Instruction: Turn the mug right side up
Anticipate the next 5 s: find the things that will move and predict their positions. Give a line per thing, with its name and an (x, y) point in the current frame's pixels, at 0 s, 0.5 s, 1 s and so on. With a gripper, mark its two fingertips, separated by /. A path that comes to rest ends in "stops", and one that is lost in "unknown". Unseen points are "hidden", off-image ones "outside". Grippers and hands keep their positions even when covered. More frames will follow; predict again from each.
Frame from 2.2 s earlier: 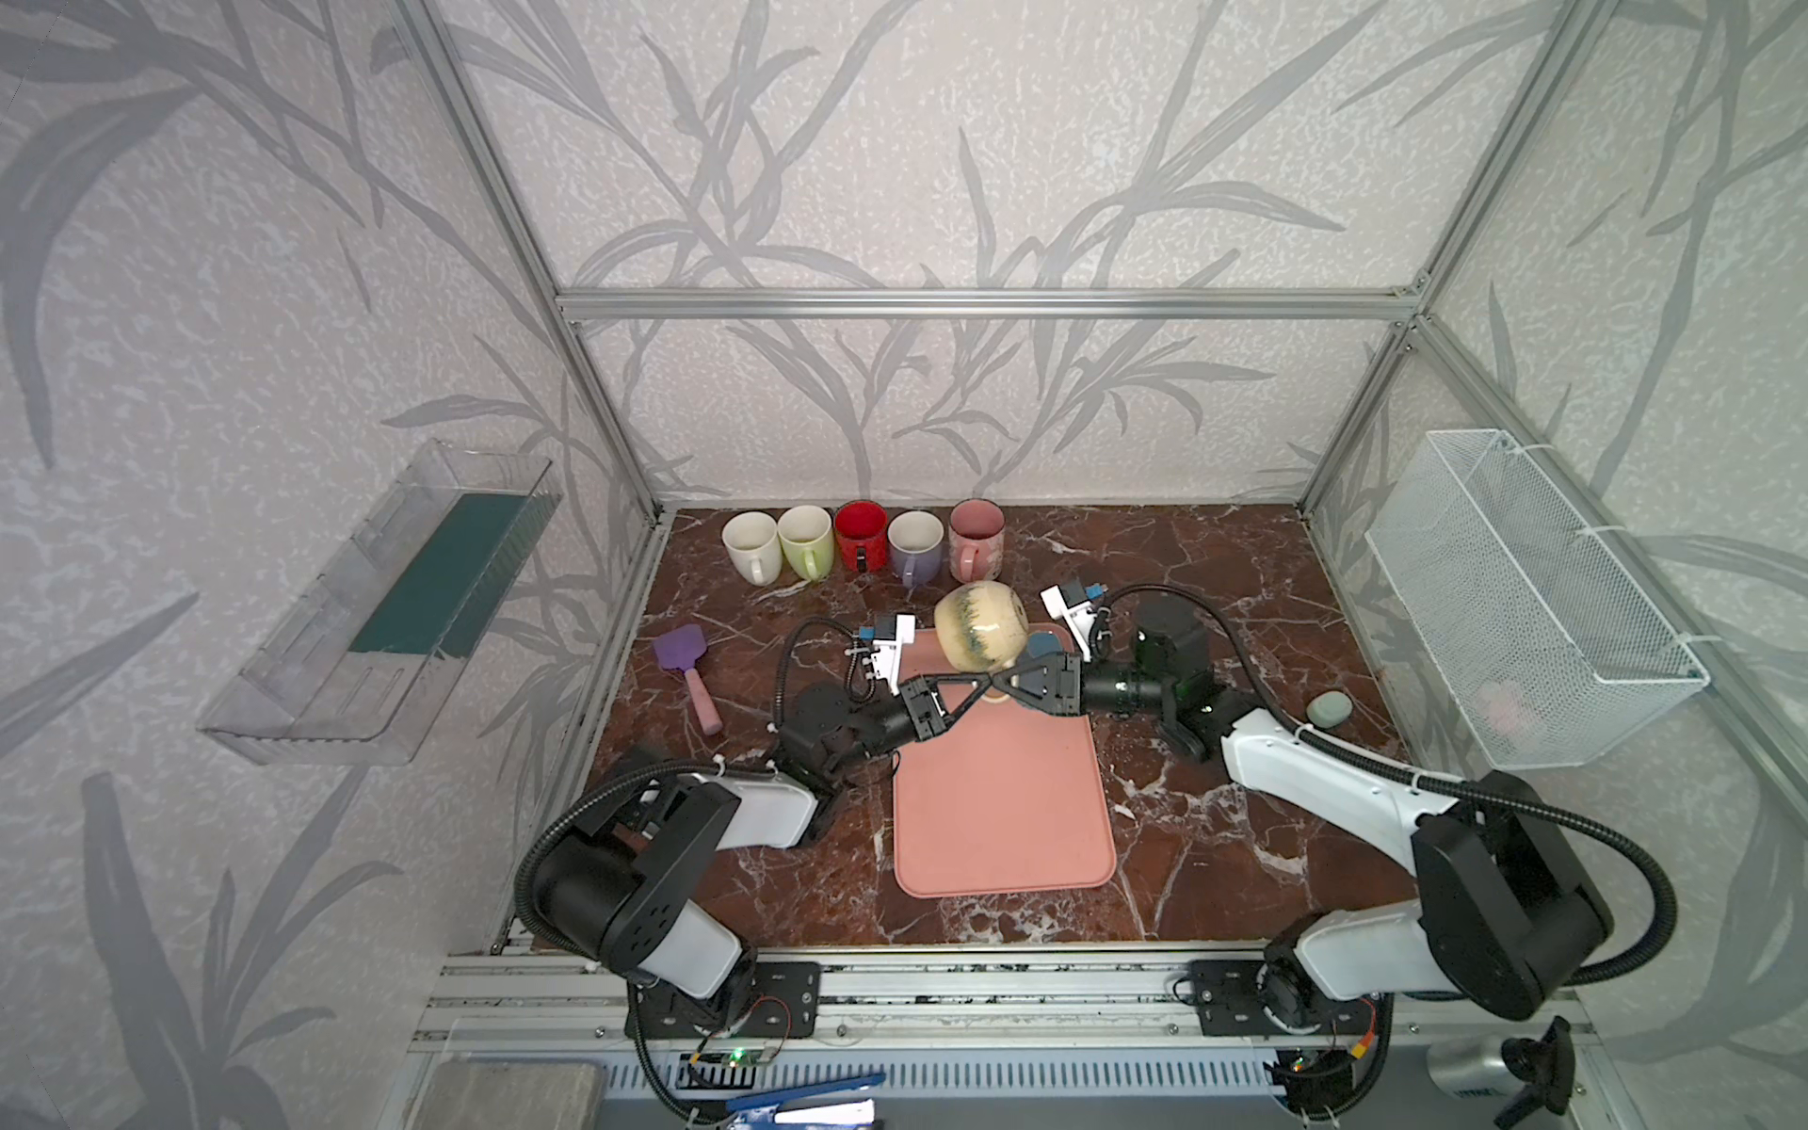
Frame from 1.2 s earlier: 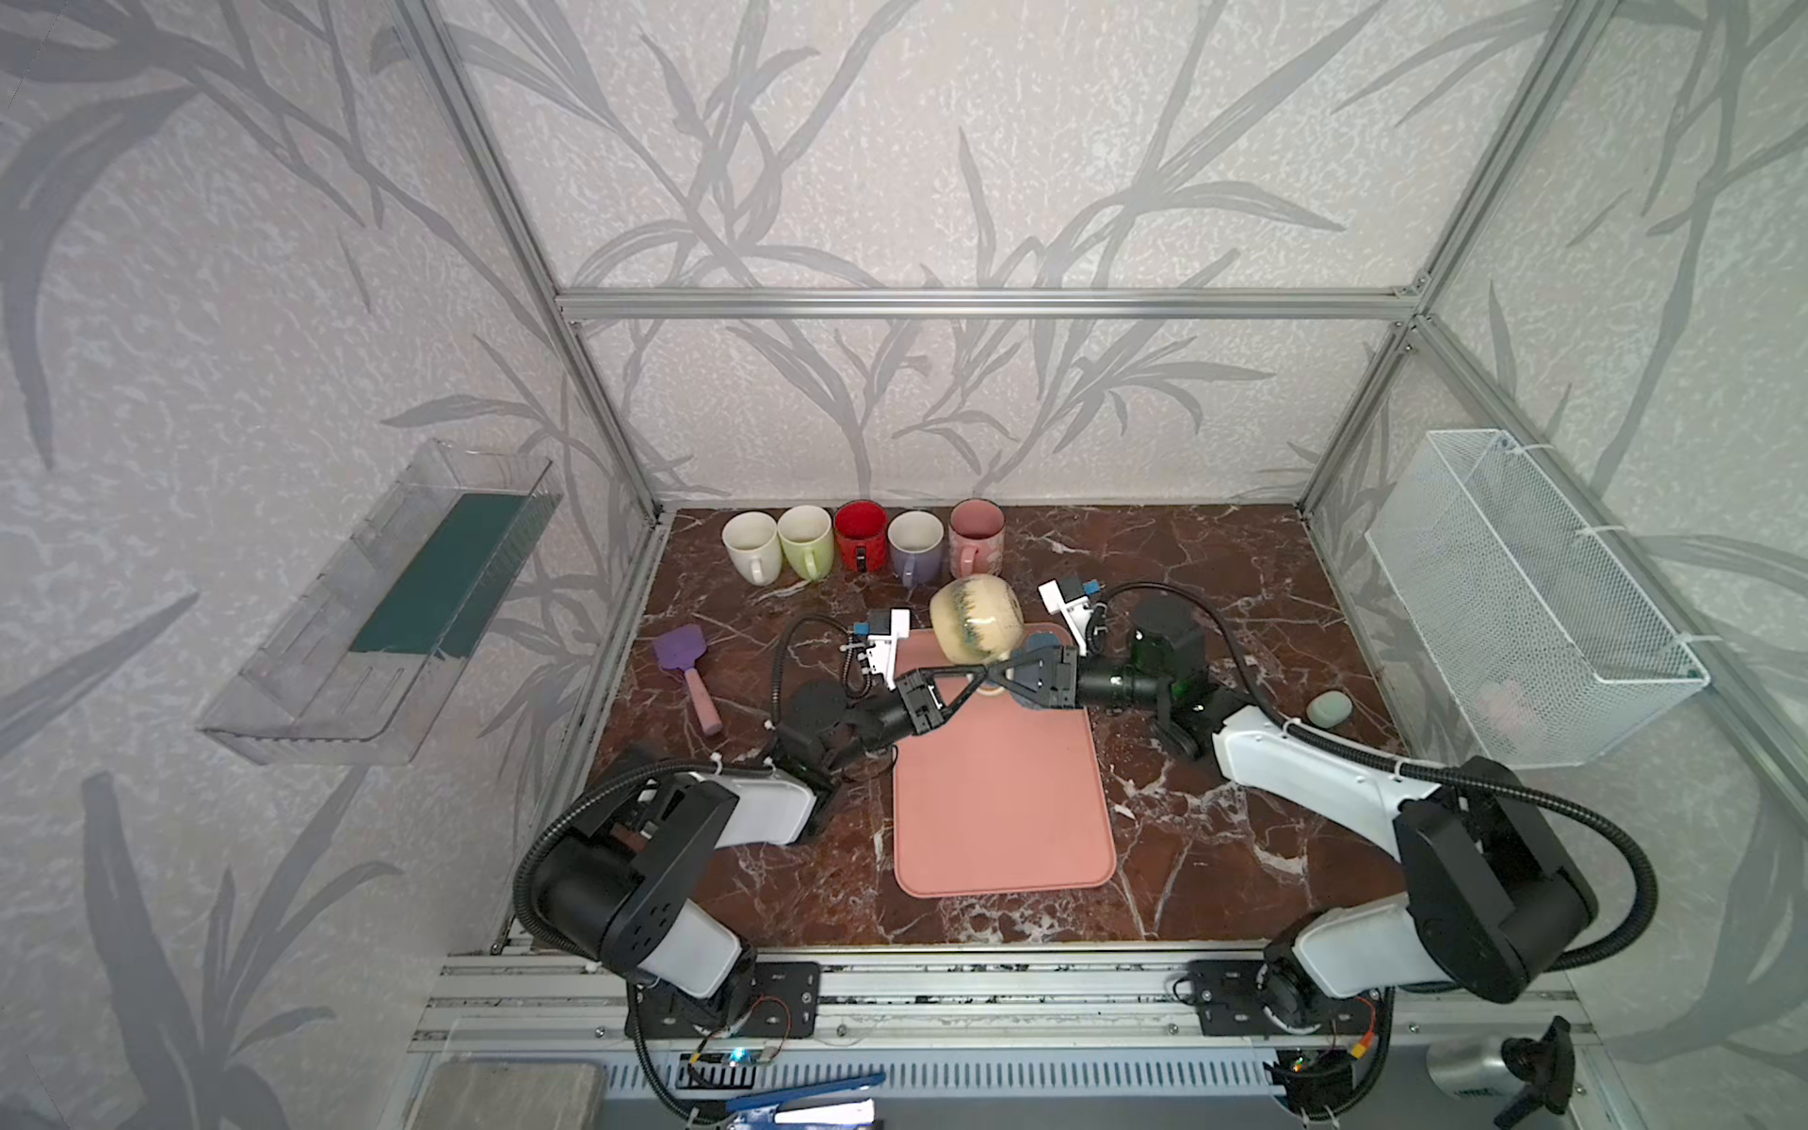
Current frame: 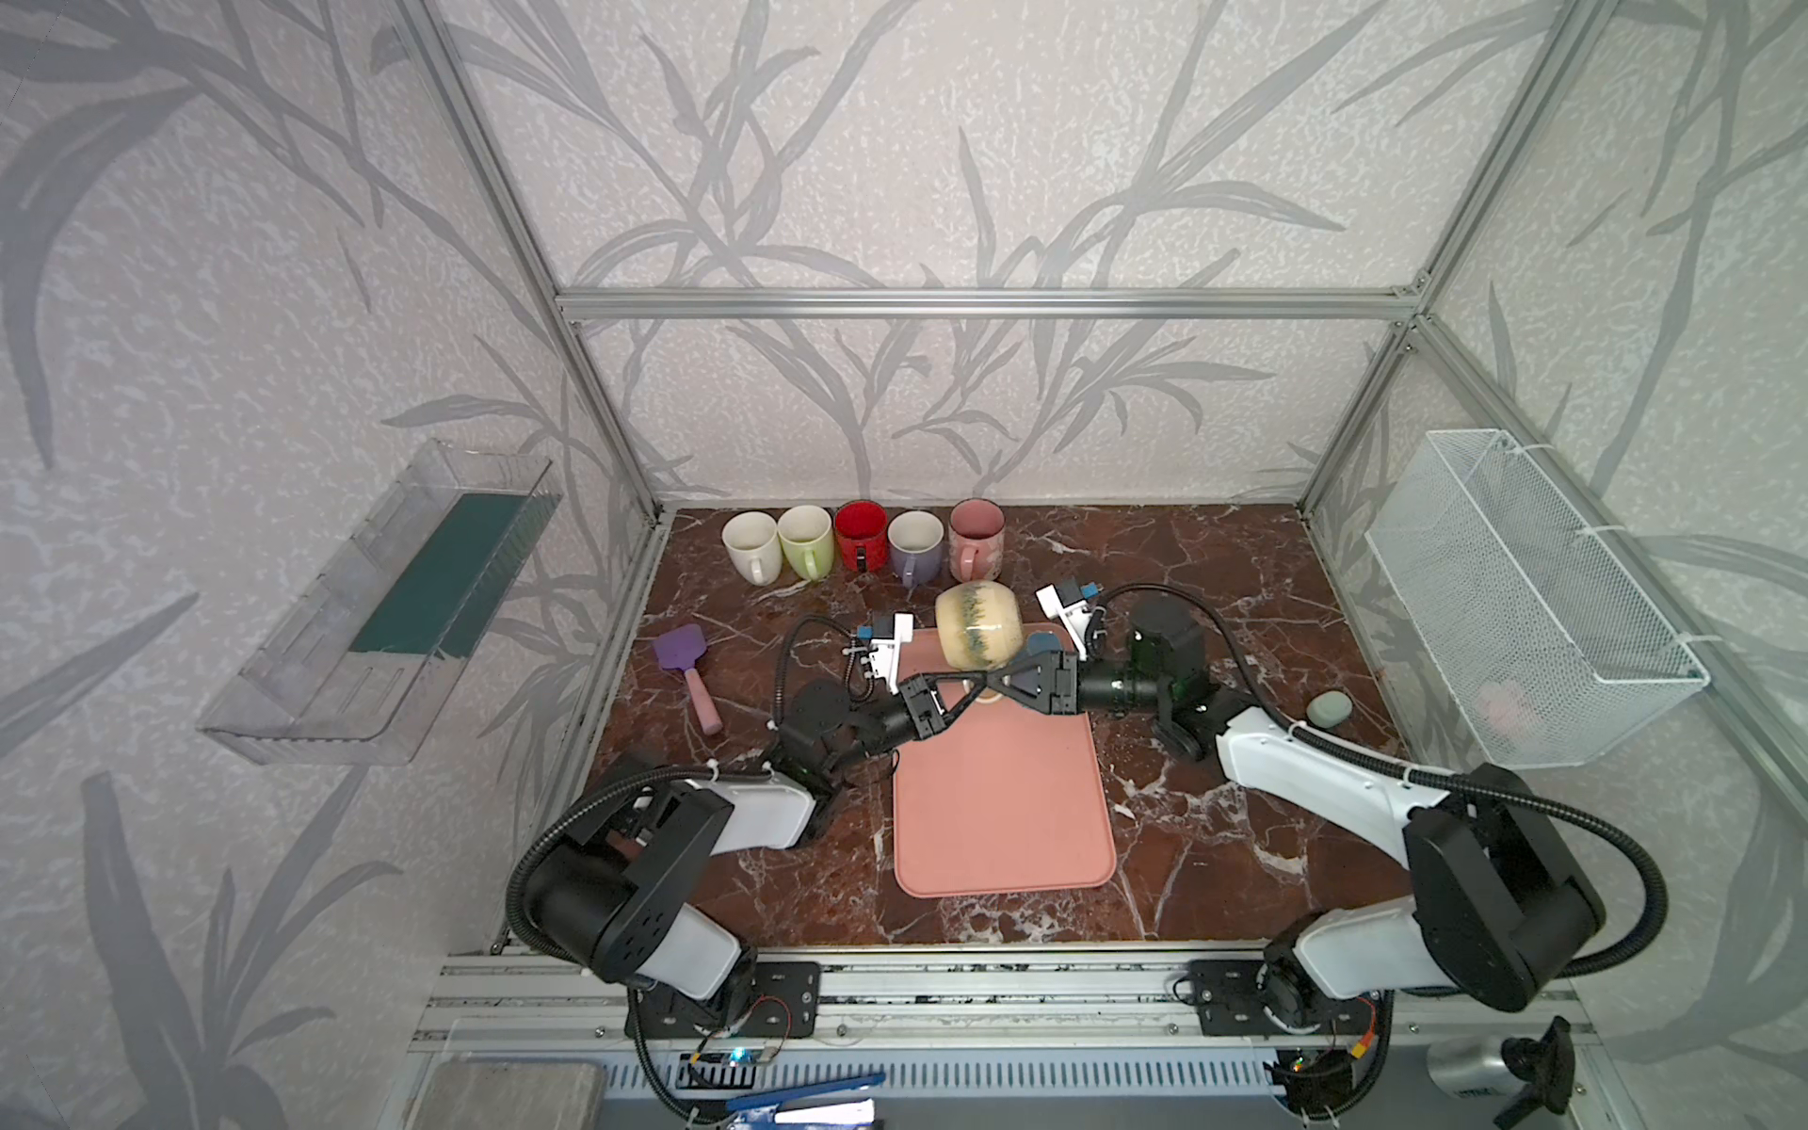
beige mug: (977, 630) (956, 638) (956, 616) (973, 574) (1006, 533) (1032, 522) (1045, 534) (1048, 549) stops
left gripper: (989, 672)/(983, 684) (968, 679)/(962, 690) (967, 655)/(962, 667) (984, 613)/(978, 623) (1013, 570)/(1008, 579) (1033, 556)/(1026, 563) (1046, 568)/(1037, 573) (1051, 585)/(1042, 589) (1049, 597)/(1038, 597) (1040, 601)/(1029, 598) (1037, 600)/(1017, 595)
right gripper: (989, 670)/(997, 689) (989, 674)/(1006, 696) (1008, 682)/(1029, 704) (1037, 691)/(1062, 717) (1056, 696)/(1090, 730) (1062, 698)/(1096, 734) (1066, 700)/(1097, 736) (1070, 704)/(1101, 738) (1083, 707)/(1113, 745) stops

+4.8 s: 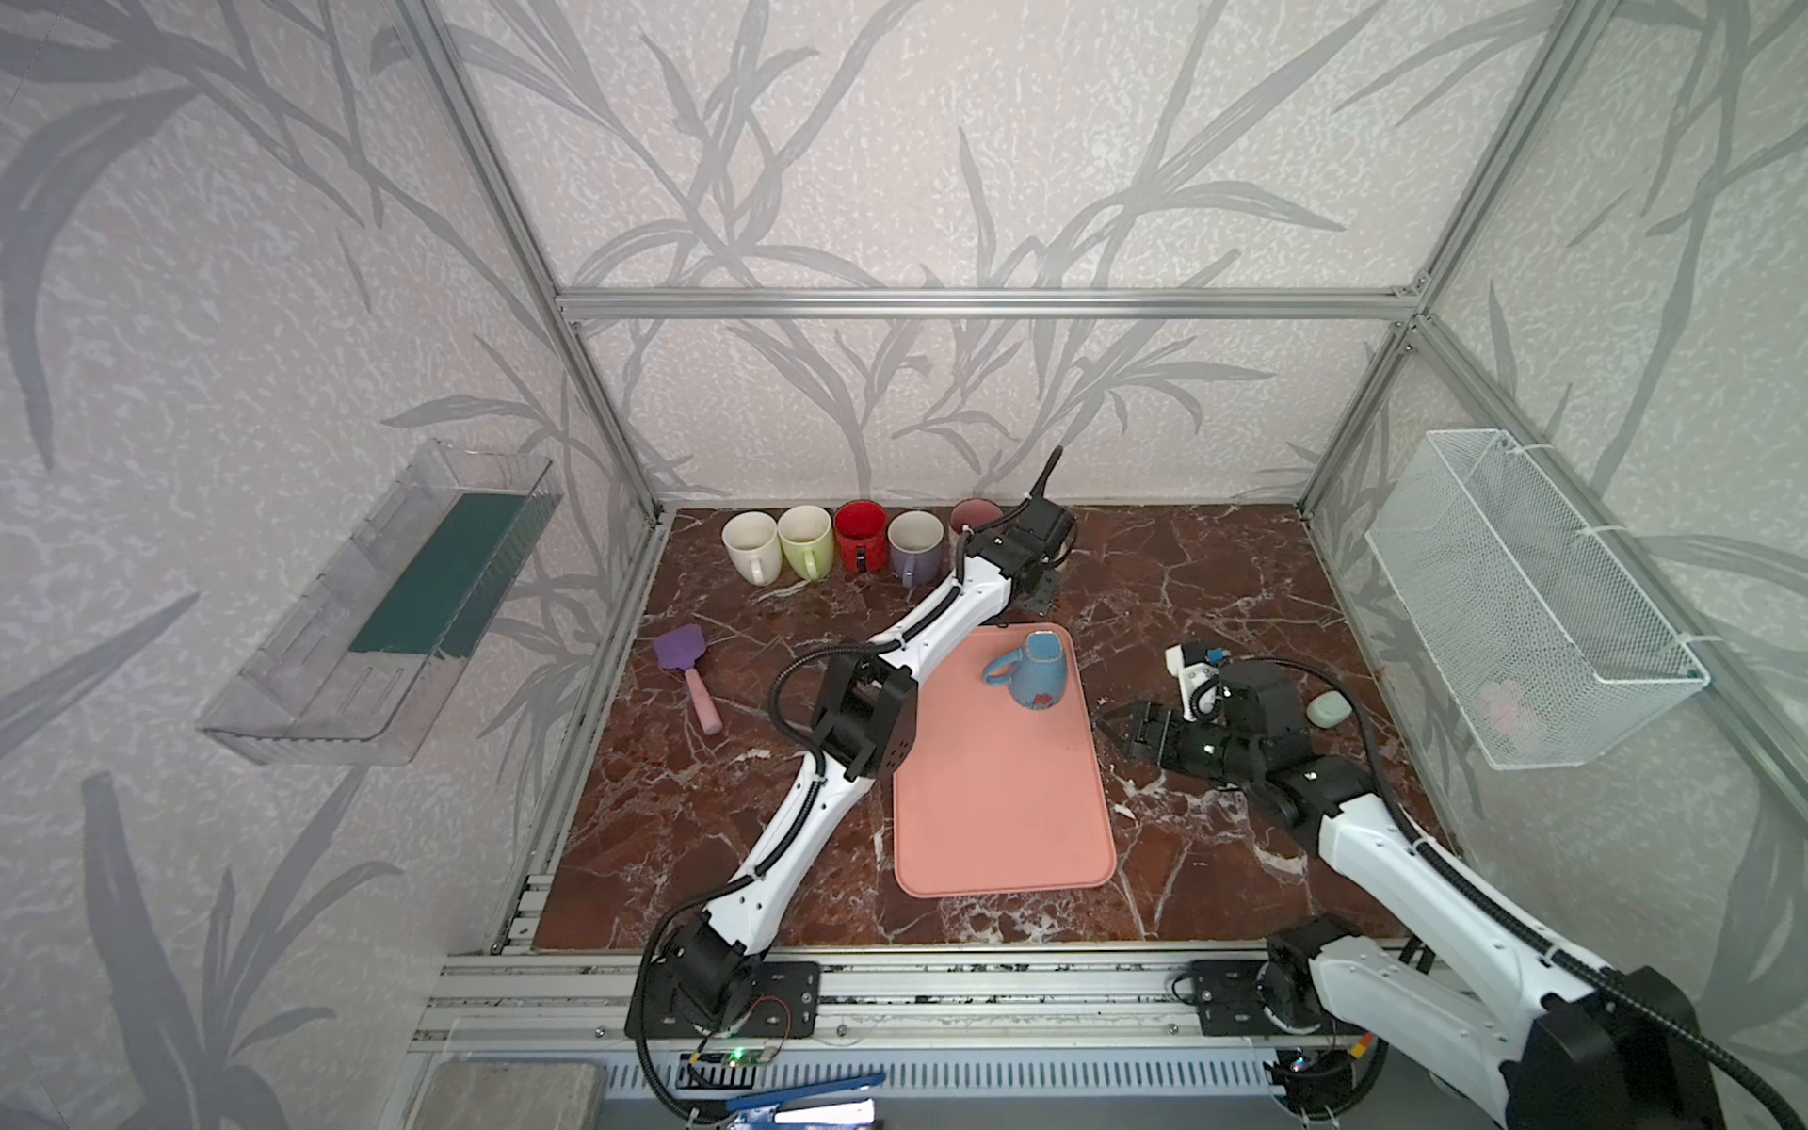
left gripper: (1034, 599)/(1023, 596) (1040, 602)/(1011, 593) (1051, 602)/(1006, 588) (1038, 581)/(995, 572) (1010, 642)/(971, 634) (1009, 681)/(980, 673) (1022, 702)/(1007, 712) (1028, 715)/(1017, 723) (1038, 719)/(1027, 725) (1048, 723)/(1037, 728) (1052, 728)/(1040, 730)

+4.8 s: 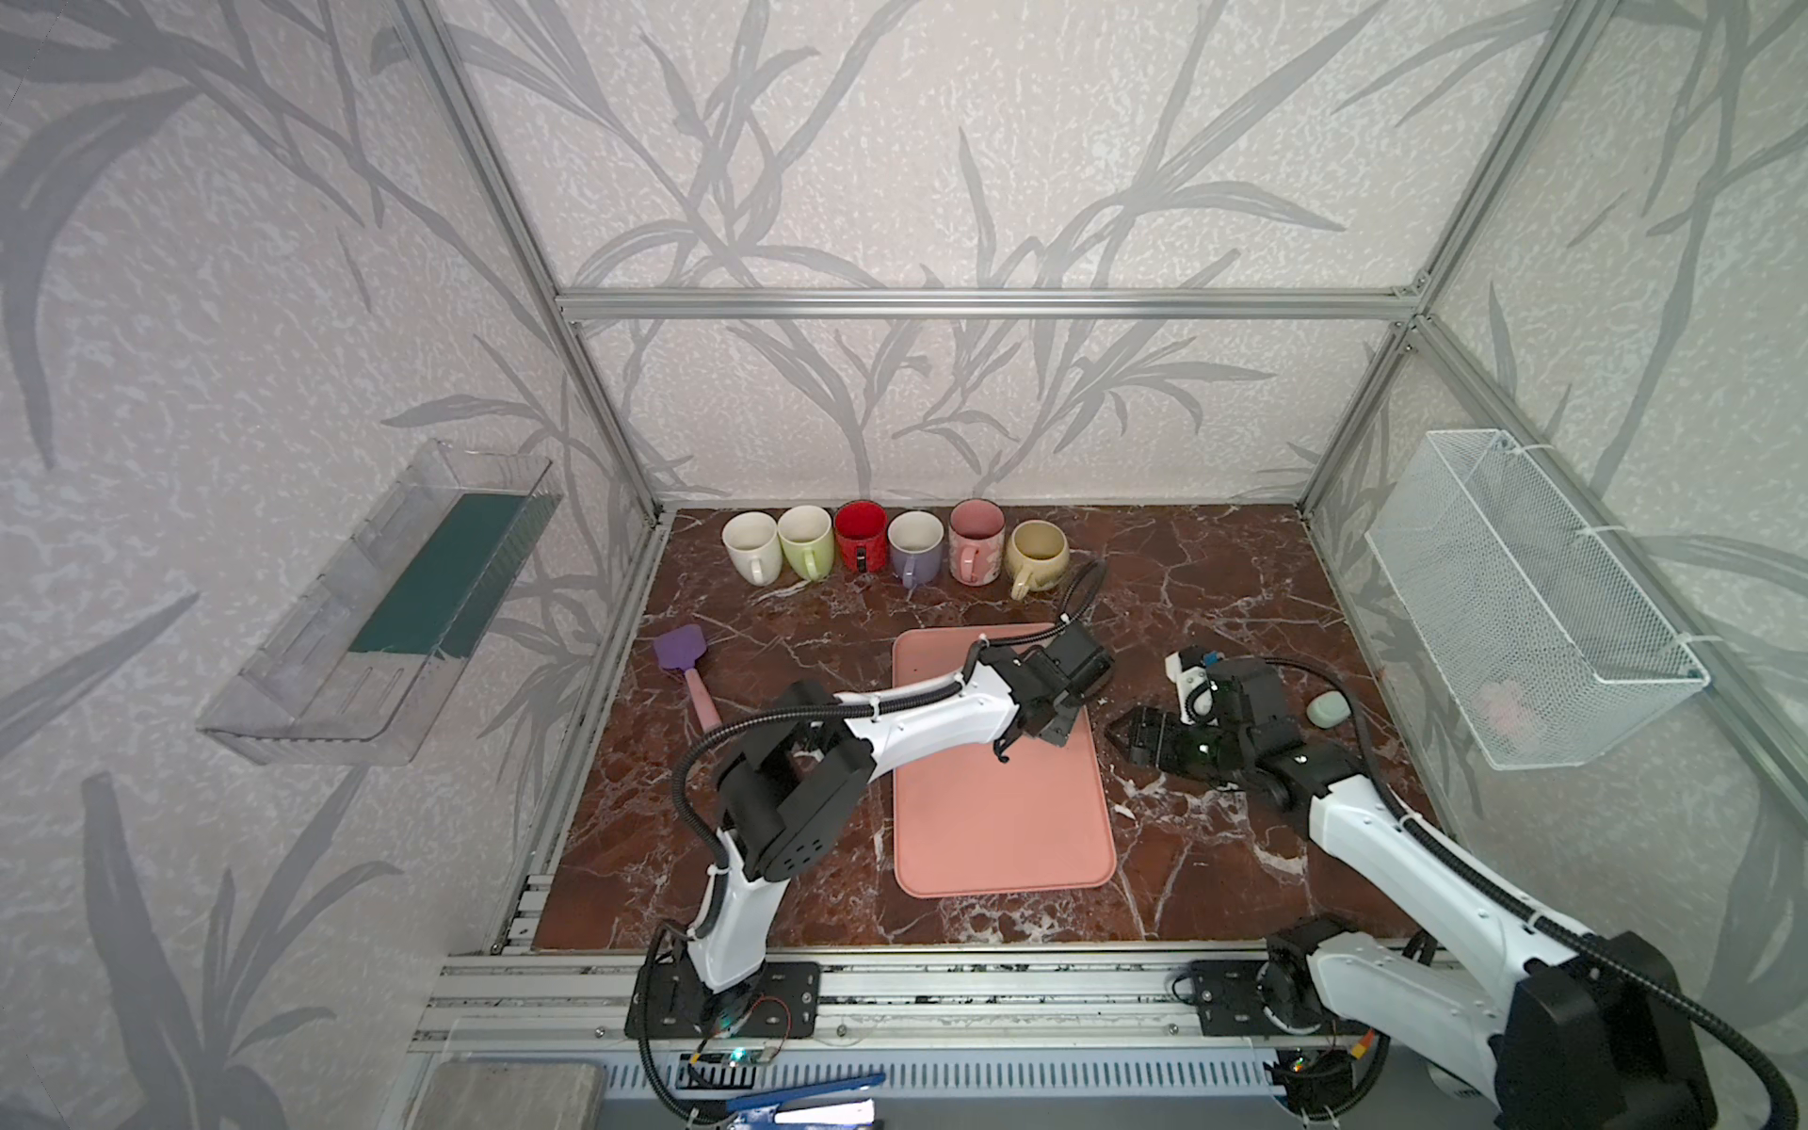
blue mug: hidden hidden hidden (1017, 689) (1012, 671) (1009, 638) (1015, 612) (1023, 594) stops
left gripper: (1054, 726)/(1042, 729) (1049, 730)/(1037, 733) (1044, 734)/(1032, 736) (1022, 724)/(1012, 731) (1005, 696)/(996, 707) (1002, 660)/(993, 675) (1008, 636)/(999, 650) (1015, 620)/(1006, 634) stops
right gripper: (1107, 718)/(1119, 754) (1107, 719)/(1119, 756) (1107, 720)/(1119, 757) (1101, 724)/(1119, 762) (1086, 724)/(1114, 762) (1072, 708)/(1103, 745) (1054, 676)/(1084, 710) (1034, 644)/(1062, 675) (1021, 628)/(1048, 661) (1016, 621)/(1033, 645) (1015, 621)/(1025, 636)

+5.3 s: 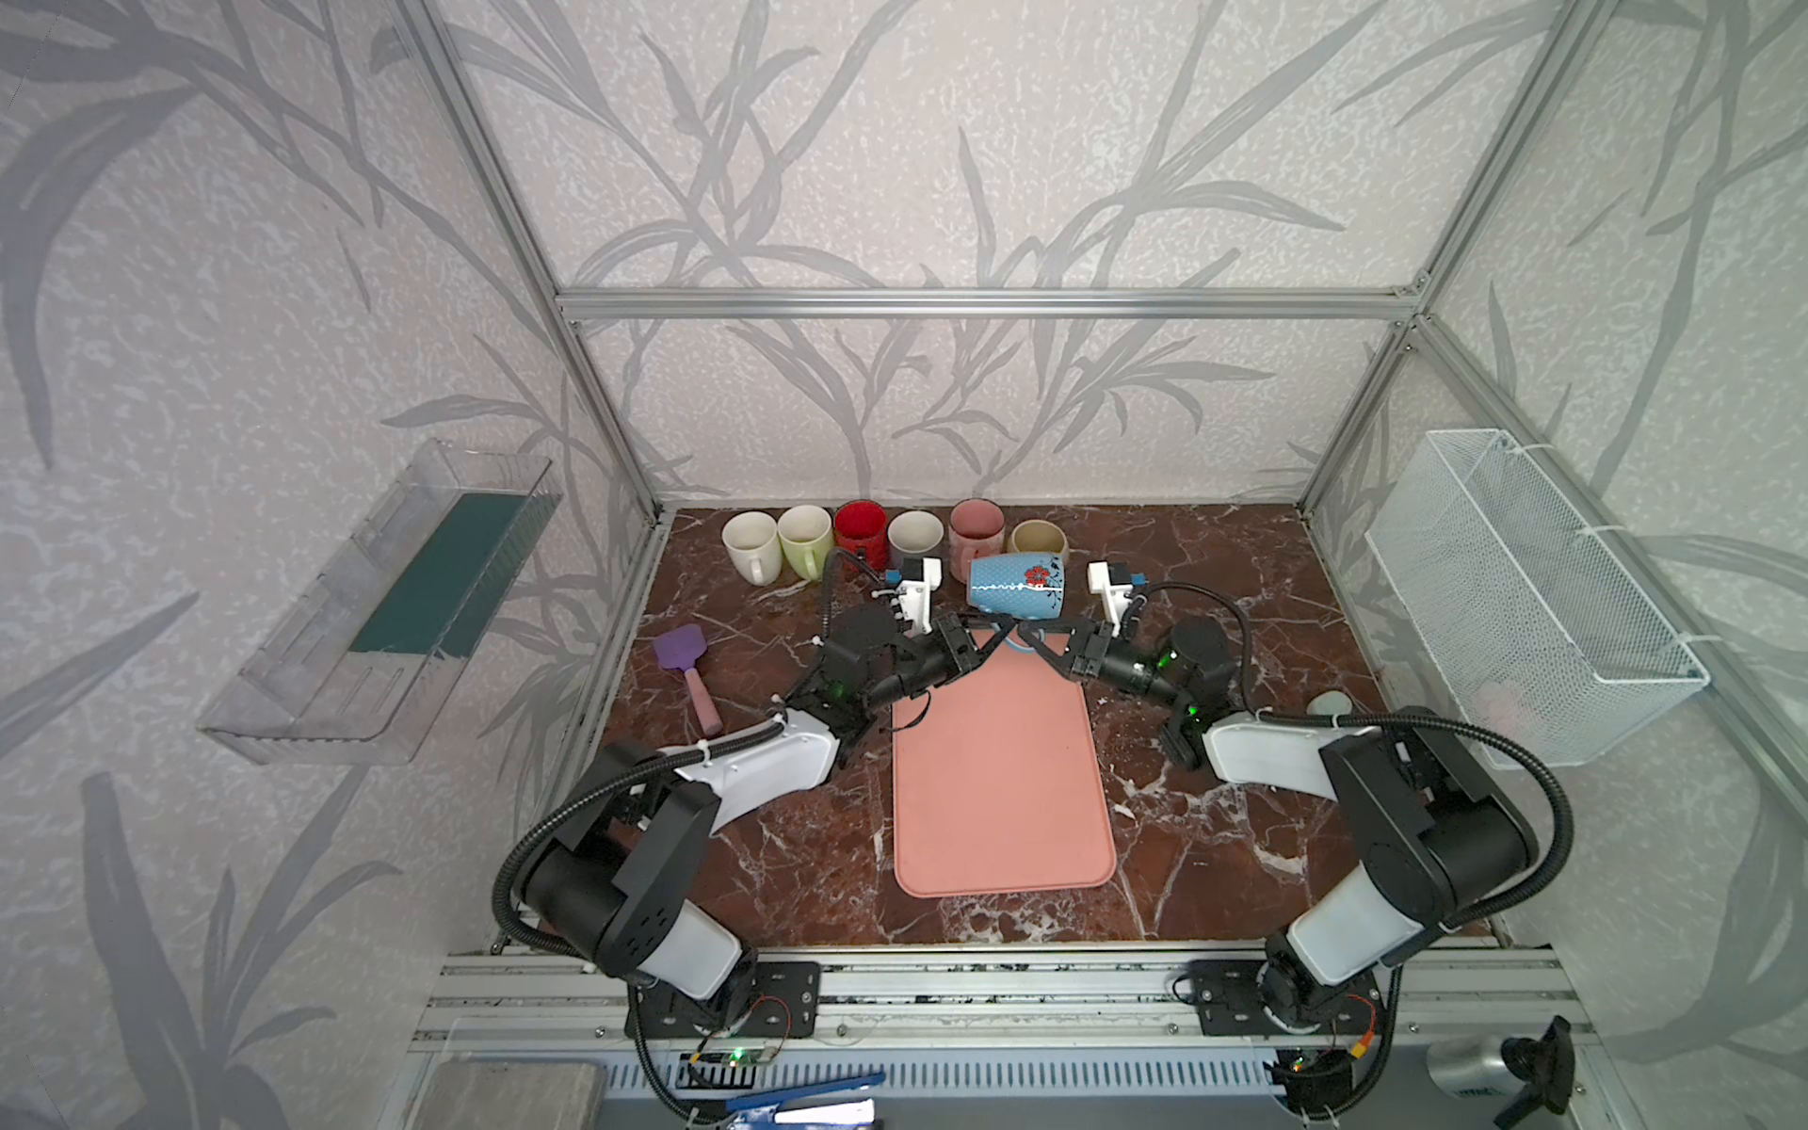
blue mug: (1014, 590) (1025, 601) (1039, 616) (1068, 648) (1093, 665) (1102, 627) (1111, 589) (1110, 573) (1104, 559) stops
left gripper: (1011, 616)/(1000, 638) (1016, 619)/(991, 659) (999, 628)/(972, 679) (952, 655)/(932, 712) (916, 682)/(902, 741) (897, 696)/(886, 757) (878, 711)/(869, 773) (866, 715)/(858, 777) (853, 717)/(844, 776) (848, 706)/(842, 762) (848, 701)/(842, 760)
right gripper: (1017, 624)/(1023, 636) (1028, 636)/(1033, 646) (1041, 652)/(1047, 661) (1070, 681)/(1075, 693) (1093, 696)/(1095, 707) (1100, 655)/(1103, 667) (1108, 615)/(1111, 627) (1096, 601)/(1105, 609) (1093, 587)/(1105, 593) (1093, 581)/(1105, 588) (1092, 571)/(1109, 589)

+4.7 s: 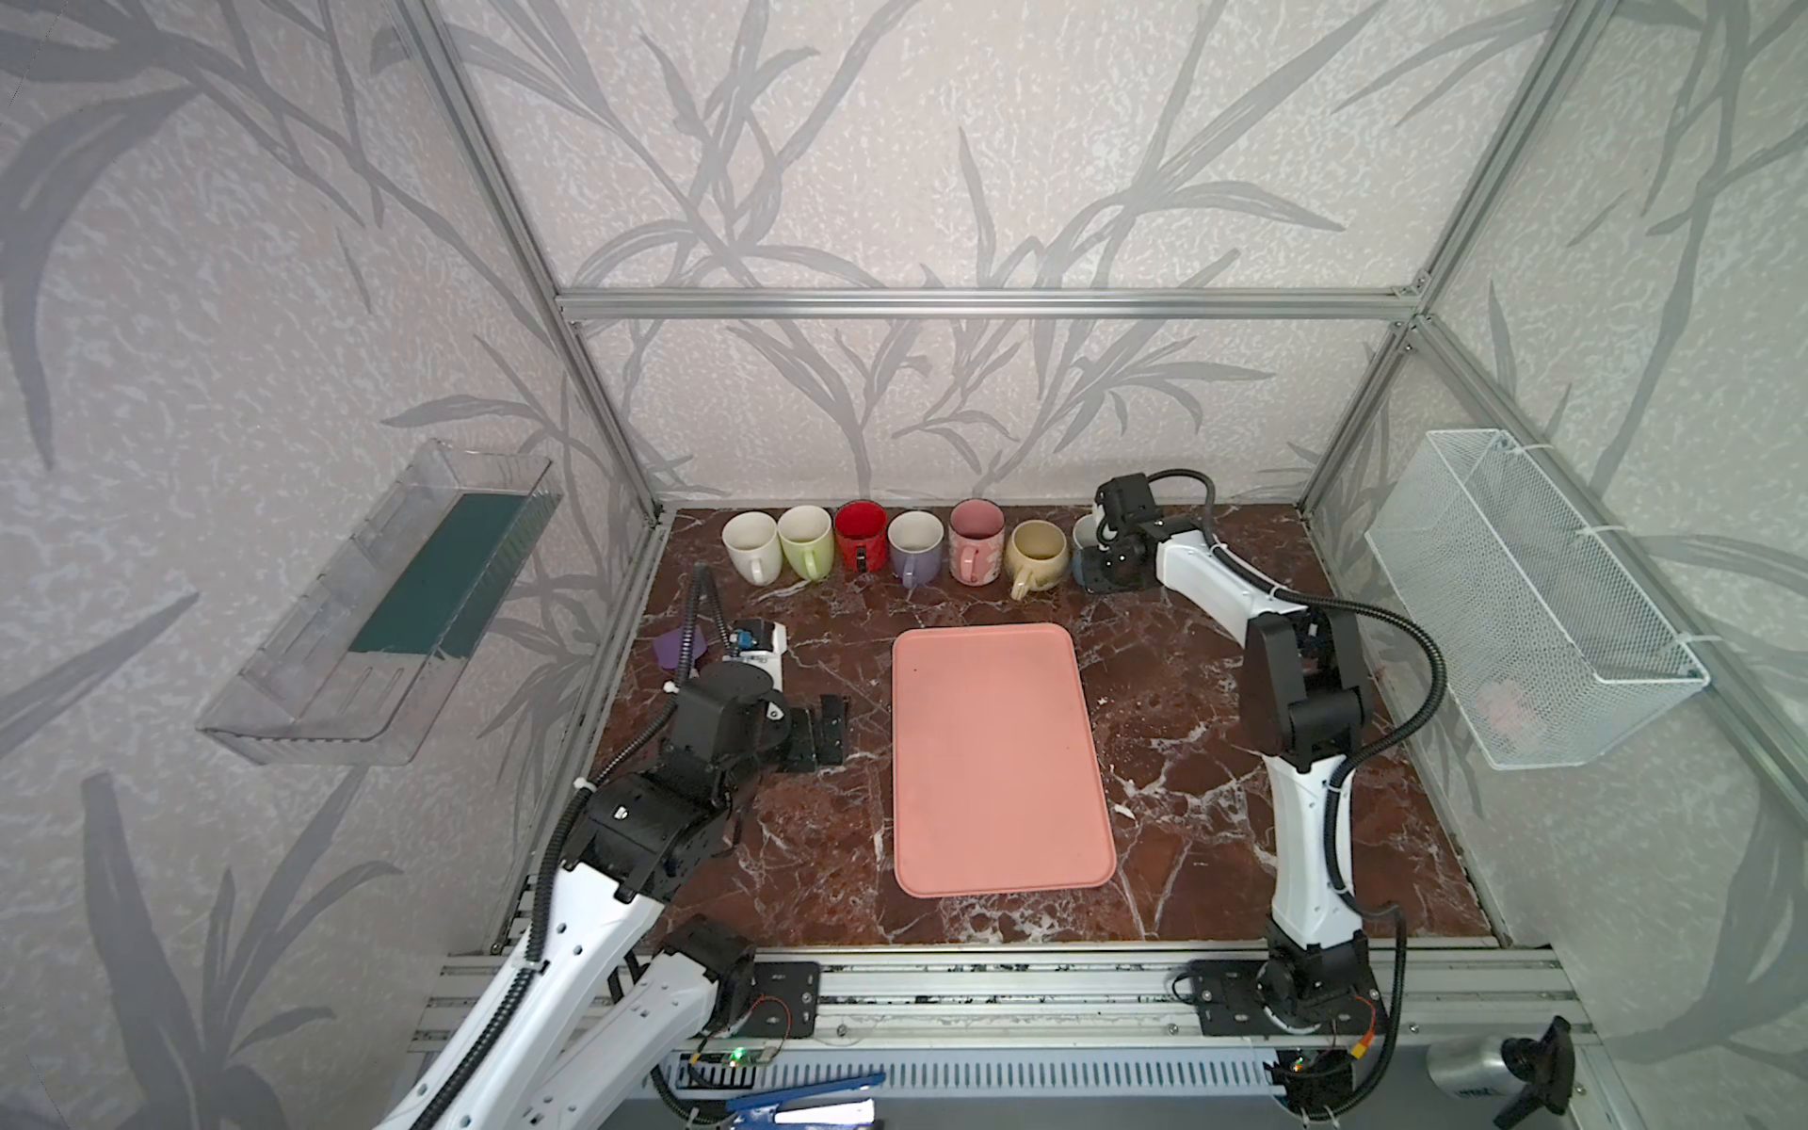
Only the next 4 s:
left gripper: (848, 701)/(842, 760) (845, 701)/(840, 760) (828, 701)/(828, 760) (805, 689)/(810, 747) (781, 662)/(786, 713) (779, 647)/(784, 690) (791, 662)/(797, 705) stops
right gripper: (1093, 576)/(1107, 588) (1092, 566)/(1110, 591) (1102, 554)/(1107, 596) (1151, 621)/(1153, 663) (1159, 659)/(1159, 697) (1159, 672)/(1159, 708) (1154, 690)/(1154, 729) (1155, 685)/(1155, 724) (1157, 673)/(1157, 710)

